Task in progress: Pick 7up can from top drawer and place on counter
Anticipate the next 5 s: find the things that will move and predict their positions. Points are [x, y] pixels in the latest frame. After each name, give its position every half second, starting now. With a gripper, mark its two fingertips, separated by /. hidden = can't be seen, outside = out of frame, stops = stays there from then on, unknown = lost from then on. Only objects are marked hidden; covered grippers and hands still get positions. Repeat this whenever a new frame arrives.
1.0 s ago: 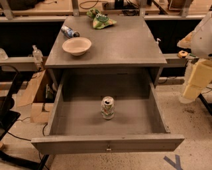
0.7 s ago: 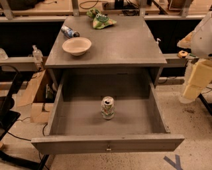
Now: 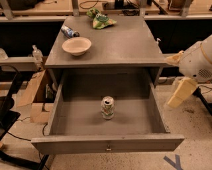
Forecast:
7up can: [108, 108] [108, 108] [108, 108] [108, 108] [108, 108] [107, 108] [106, 107] [105, 108] [104, 109] [105, 104] [108, 89]
robot gripper with yellow fingers: [167, 107]/[165, 60] [147, 107]/[150, 64] [127, 107]/[134, 68] [113, 108]/[124, 72] [113, 113]/[122, 79] [110, 114]/[117, 86] [103, 111]/[108, 92] [99, 109]/[101, 96] [98, 111]/[101, 97] [100, 104]/[102, 91] [102, 89]/[105, 77]

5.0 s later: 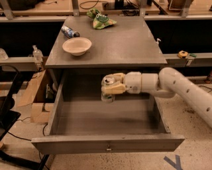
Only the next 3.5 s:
7up can: [108, 89] [111, 64] [115, 36] [124, 28] [131, 29] [133, 41] [134, 44] [134, 44]
robot gripper with yellow fingers: [102, 89]/[105, 77] [104, 61]/[107, 50] [106, 31]/[109, 22] [115, 23]/[118, 15] [123, 26]/[127, 17] [126, 37]/[130, 29] [128, 41]/[131, 33] [128, 41]/[131, 33]

